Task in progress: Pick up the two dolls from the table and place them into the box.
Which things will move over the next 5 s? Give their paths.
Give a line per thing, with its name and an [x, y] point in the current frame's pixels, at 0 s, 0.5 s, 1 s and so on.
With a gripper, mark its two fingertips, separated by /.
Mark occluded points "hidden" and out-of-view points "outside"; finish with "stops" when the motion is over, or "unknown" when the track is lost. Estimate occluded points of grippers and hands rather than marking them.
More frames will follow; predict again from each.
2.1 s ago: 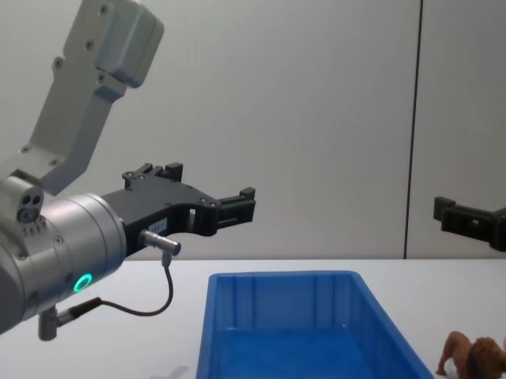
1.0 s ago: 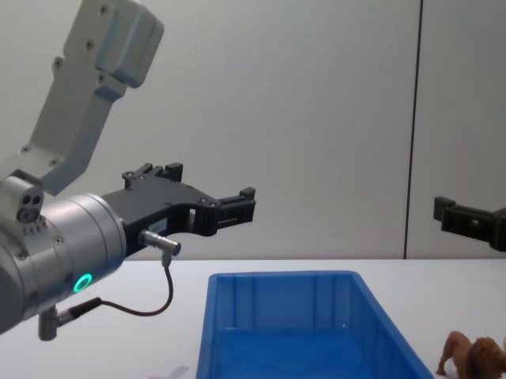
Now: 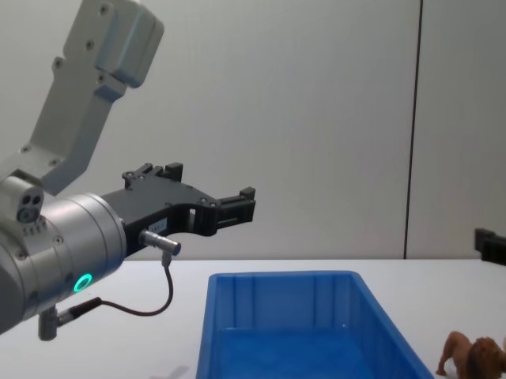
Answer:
pink toy pig: [504, 345] [504, 345] [504, 345] [504, 345] [504, 345] [504, 337] [496, 290] [430, 320] [364, 350] [311, 373] [311, 373]
robot's right gripper: [480, 239]/outside outside outside outside outside outside outside [463, 277]/[484, 269] [381, 266]/[400, 258] [305, 284]/[351, 264] [328, 282]/[389, 258]

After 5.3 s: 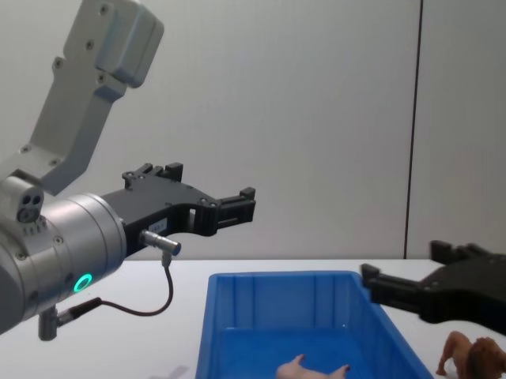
pink toy pig: [311, 373] [311, 373] [311, 373] [311, 373] [311, 373] [299, 375] [287, 376] [280, 377] stops
brown toy lion: [474, 358] [474, 358] [474, 358] [474, 358] [470, 345] [404, 347] [338, 348] [301, 345] stops
robot's left gripper: [179, 174]/[246, 198] [179, 174]/[246, 197] [179, 174]/[246, 198] [179, 174]/[246, 197] [179, 174]/[246, 198] [179, 174]/[246, 198] [179, 174]/[246, 198] [179, 174]/[246, 198] [179, 174]/[246, 198] [170, 180]/[238, 203] [136, 207]/[205, 228]
robot's right gripper: [364, 275]/[429, 252] [424, 293]/[494, 269] [457, 332]/outside [469, 356]/outside [469, 338]/[494, 329] [436, 256]/[460, 247] [370, 217]/[399, 207] [351, 243]/[409, 227] [402, 262]/[471, 244] [451, 271]/outside [467, 274]/outside

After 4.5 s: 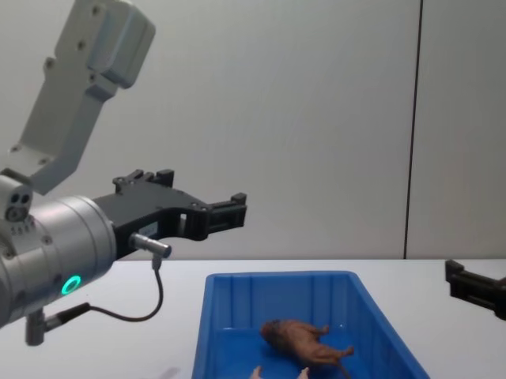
round blue toy: hidden hidden hidden hidden hidden hidden [87, 377] [99, 350] [133, 283] [209, 232] [275, 315]
robot's left gripper: [170, 180]/[238, 203] [136, 207]/[205, 228] [107, 241]/[173, 263] [93, 276]/[155, 305] [84, 335]/[142, 367] outside outside [90, 361]/[108, 373] [123, 273]/[137, 281] [202, 219]/[211, 224] [263, 194]/[294, 212]
robot's right gripper: [451, 271]/outside [467, 274]/outside [471, 274]/outside stops

